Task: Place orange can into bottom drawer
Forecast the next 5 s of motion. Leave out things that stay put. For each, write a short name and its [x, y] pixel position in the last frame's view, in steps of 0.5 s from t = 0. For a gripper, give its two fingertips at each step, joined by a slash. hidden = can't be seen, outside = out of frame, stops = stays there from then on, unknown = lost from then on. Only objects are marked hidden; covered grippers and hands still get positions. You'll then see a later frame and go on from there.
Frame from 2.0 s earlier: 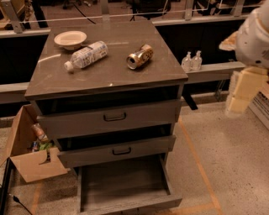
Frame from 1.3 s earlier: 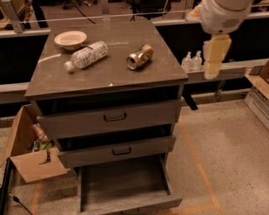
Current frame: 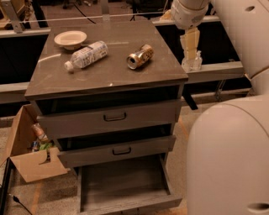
robot gripper: [161, 19]/[190, 63] [154, 21]/[187, 62] [147, 22]/[182, 60] [141, 24]/[177, 60] [136, 28]/[173, 62] [132, 35]/[169, 64] [130, 39]/[168, 66] [128, 43]/[167, 66] [126, 46]/[166, 67] [126, 50]/[164, 68] [134, 59]/[155, 69]

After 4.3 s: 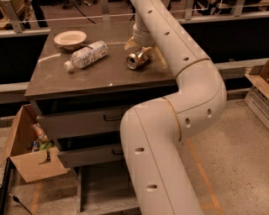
orange can: [140, 57] [142, 57] [144, 58] [146, 55] [150, 49] [154, 42] [160, 44] [162, 53] [161, 58] [153, 60] [142, 70]
robot gripper: [125, 48]/[165, 68] [130, 56]/[159, 69] [134, 59]/[154, 69] [136, 57]/[153, 67] [139, 50]/[157, 61] [142, 44]/[161, 55] [147, 45]/[168, 57] [149, 57]/[170, 67] [147, 61]/[168, 72] [138, 62]/[160, 74] [125, 72]/[150, 86]

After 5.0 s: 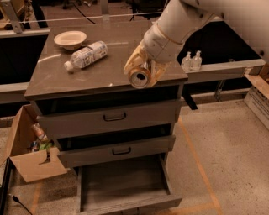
orange can: [142, 70] [128, 91] [111, 113] [108, 123] [108, 131] [120, 148] [129, 160] [131, 165] [131, 170] [133, 175] [131, 181]
robot gripper: [125, 72]/[150, 86] [111, 94]/[136, 108] [94, 116]/[121, 129] [92, 127]/[118, 136] [93, 135]/[118, 144] [107, 154]/[130, 160] [118, 167]/[134, 169] [120, 171]/[131, 173] [121, 176]/[132, 178] [124, 182]/[132, 181] [124, 189]/[130, 185]

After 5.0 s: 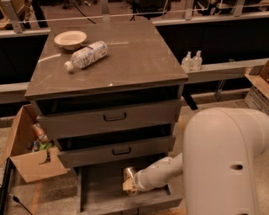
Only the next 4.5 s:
orange can: [131, 181] [128, 184] [126, 184] [125, 184] [124, 184] [123, 185] [124, 187] [125, 190] stops
robot gripper: [124, 189]/[130, 185] [121, 191]/[128, 187] [120, 190]/[126, 187] [119, 190]/[125, 188] [117, 189]/[125, 188] [117, 189]/[125, 189] [118, 191]/[127, 191] [117, 191]/[130, 194] [123, 185]/[137, 190] [132, 176]/[146, 183]

